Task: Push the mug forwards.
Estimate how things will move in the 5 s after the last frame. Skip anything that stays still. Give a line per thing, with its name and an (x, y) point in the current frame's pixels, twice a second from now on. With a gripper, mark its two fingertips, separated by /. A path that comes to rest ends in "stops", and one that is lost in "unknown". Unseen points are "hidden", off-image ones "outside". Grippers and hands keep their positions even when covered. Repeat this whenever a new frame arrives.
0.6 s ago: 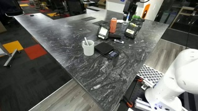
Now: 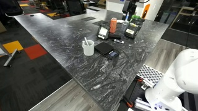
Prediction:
gripper: (128, 21)/(124, 20) (114, 25)/(106, 24) (105, 32)/(96, 33) (100, 34)/(91, 34) (96, 39)/(86, 39) (93, 41)/(83, 41) (93, 42)/(83, 43) (89, 40)/(80, 41) (91, 39)/(82, 41) (94, 40)/(85, 42) (93, 42)/(84, 44)

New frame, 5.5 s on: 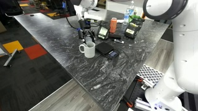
white mug: (89, 50) (89, 50) (89, 50) (89, 50) (89, 50) (90, 50) (92, 51) (94, 52) stops
gripper: (94, 44)/(86, 45) (94, 42)/(87, 44) (89, 32)/(83, 34) (85, 29)/(79, 31) (85, 37)/(80, 40) (85, 41)/(81, 44) (87, 44)/(83, 47) (89, 48)/(87, 49) (89, 48)/(89, 49) (82, 38)/(79, 39) (82, 30)/(78, 32)

